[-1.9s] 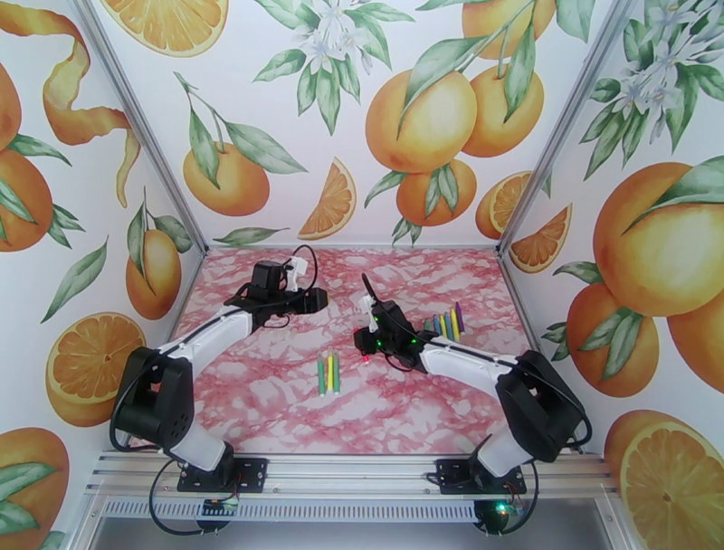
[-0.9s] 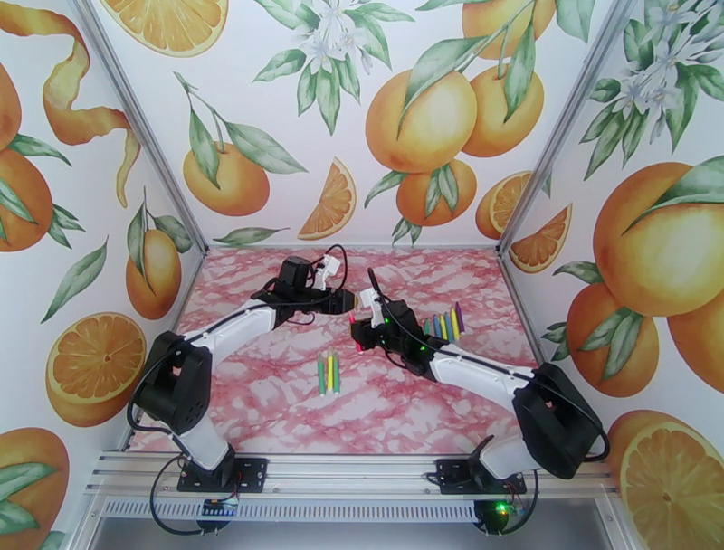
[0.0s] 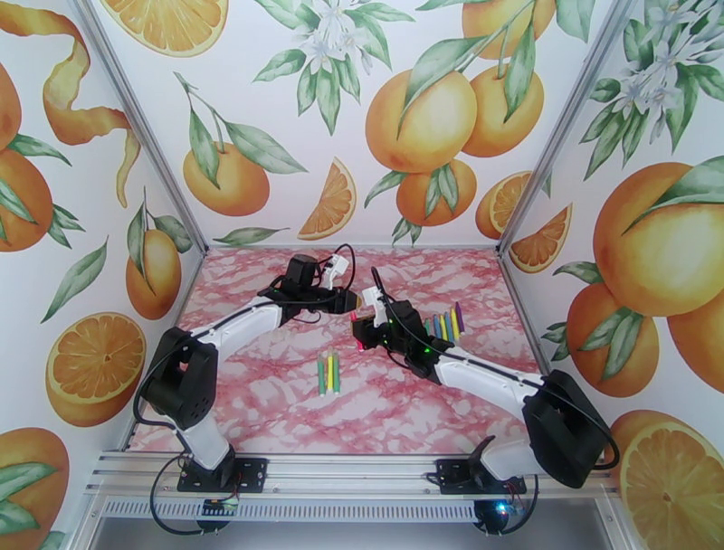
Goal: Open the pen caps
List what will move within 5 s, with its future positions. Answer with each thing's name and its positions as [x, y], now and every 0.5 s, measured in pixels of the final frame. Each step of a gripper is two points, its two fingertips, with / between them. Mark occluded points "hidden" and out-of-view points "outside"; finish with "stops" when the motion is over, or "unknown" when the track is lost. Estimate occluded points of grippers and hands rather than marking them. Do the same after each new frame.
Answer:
pink highlighter pen: [358, 334] [358, 331] [358, 330] [357, 328] [359, 333] [364, 337] [371, 330] [381, 320] hidden hidden hidden
left gripper: [359, 300]/[358, 306] [359, 301]/[358, 305] [359, 300]/[358, 304] [357, 299]/[355, 302] [342, 284]/[342, 287] [329, 271]/[329, 274] [325, 277]/[325, 280] [317, 293]/[317, 296] [313, 308]/[314, 310] [309, 320]/[311, 321] [304, 325]/[307, 326]
right gripper: [353, 332]/[359, 329] [352, 332]/[358, 330] [352, 334]/[358, 332] [352, 334]/[358, 332] [355, 340]/[361, 337] [361, 345]/[367, 342] [368, 339]/[374, 337] [377, 329]/[383, 328] [388, 326]/[394, 325] [398, 324]/[404, 324] [403, 327]/[408, 327]

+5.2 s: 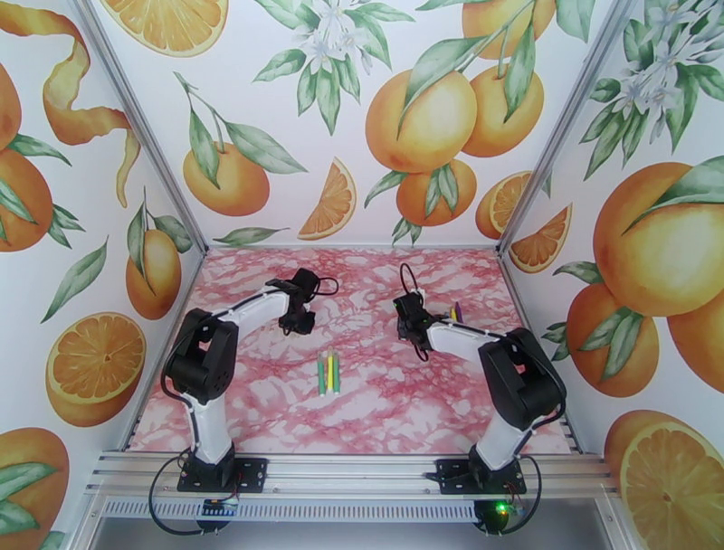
green highlighter pen: [336, 375] [336, 375] [336, 375] [336, 375] [336, 375] [336, 375] [336, 375] [337, 374] [343, 372] [347, 370] [354, 361]
left gripper: [303, 326]/[305, 327] [298, 330]/[301, 331] [297, 330]/[300, 332] [298, 329]/[303, 331] [299, 326]/[306, 329] [300, 313]/[304, 318] [287, 315]/[289, 322] [278, 317]/[280, 323] [279, 315]/[280, 322] [283, 314]/[283, 320] [304, 307]/[304, 314]
right gripper: [406, 329]/[412, 329] [410, 333]/[415, 333] [411, 334]/[416, 334] [409, 332]/[417, 332] [402, 331]/[411, 331] [362, 341]/[370, 335] [341, 358]/[350, 353] [330, 371]/[339, 367] [337, 372]/[342, 370] [340, 371]/[346, 368] [346, 362]/[351, 358]

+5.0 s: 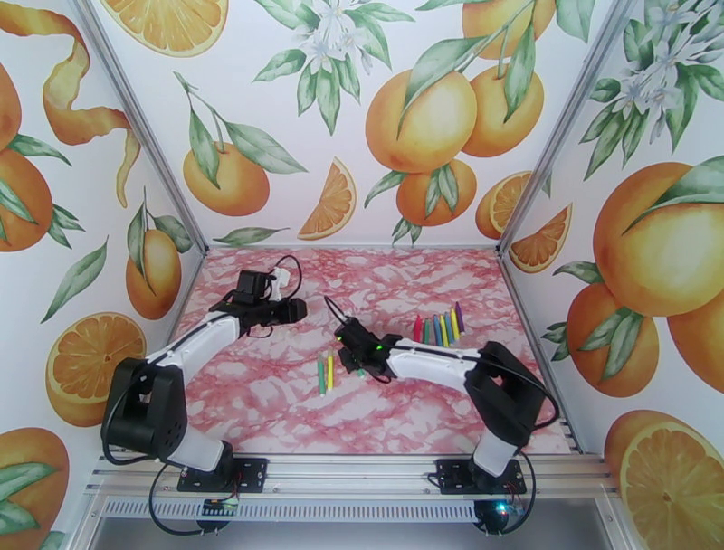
green highlighter pen: [354, 360] [345, 345] [342, 338] [341, 333] stops
left gripper: [305, 307]/[305, 313] [330, 299]/[329, 307] [337, 300]/[336, 308] [342, 302]/[341, 309] stops
right gripper: [346, 361]/[352, 358] [338, 345]/[344, 343] [337, 338]/[342, 336] [336, 333]/[342, 331] [337, 335]/[342, 332] [339, 342]/[345, 340] stops

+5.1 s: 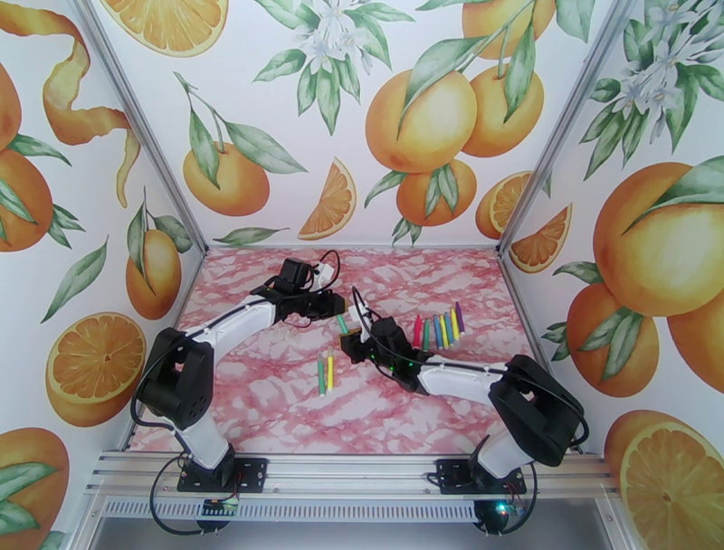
green highlighter pen: [346, 333] [347, 335] [349, 346] [351, 360] [360, 351] [369, 336] [386, 327] hidden hidden hidden hidden
left gripper: [346, 304]/[345, 308] [345, 306]/[344, 310] [330, 297]/[329, 301] [311, 285]/[311, 289] [312, 291]/[312, 295] [318, 301]/[318, 305] [318, 312]/[319, 314] [315, 321]/[317, 322] [311, 326]/[314, 328] [308, 330]/[310, 331] [306, 332]/[309, 333]
right gripper: [342, 343]/[347, 341] [344, 345]/[349, 342] [346, 356]/[352, 352] [349, 369]/[355, 364] [357, 360]/[363, 357] [366, 347]/[372, 345] [381, 338]/[387, 337] [393, 336]/[399, 336] [399, 339]/[404, 339] stops

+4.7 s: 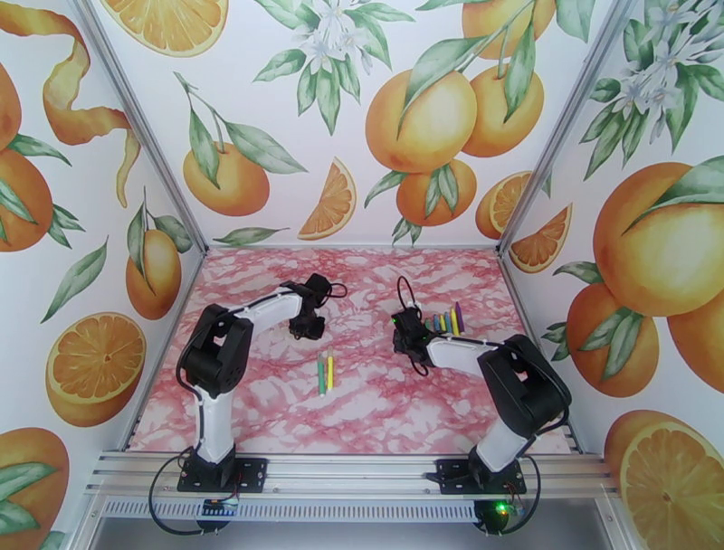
left gripper: [307, 332]/[309, 333] [305, 332]/[309, 333] [304, 333]/[310, 334] [303, 332]/[311, 334] [306, 325]/[313, 328] [307, 316]/[313, 320] [298, 318]/[301, 324] [290, 320]/[290, 328] [291, 320]/[291, 328] stops
right gripper: [402, 341]/[407, 341] [401, 341]/[408, 341] [400, 341]/[409, 341] [398, 339]/[408, 338] [382, 340]/[391, 337] [359, 345]/[367, 340] [342, 357]/[350, 352] [326, 369]/[334, 364] stops

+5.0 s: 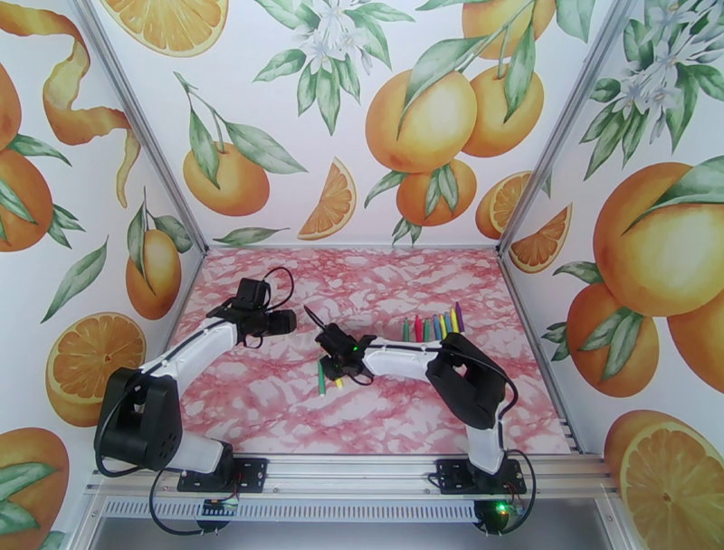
yellow highlighter pen: [335, 370] [337, 368] [351, 356] [346, 350] [342, 343] [341, 342] stops
left gripper: [295, 318]/[295, 326] [302, 316]/[301, 324] [310, 309]/[309, 317] [322, 307]/[321, 315] [335, 306]/[334, 313] [338, 306]/[337, 314] stops
right gripper: [327, 371]/[333, 369] [329, 370]/[335, 367] [345, 359]/[351, 356] [342, 354]/[347, 351] [338, 349]/[344, 346] stops

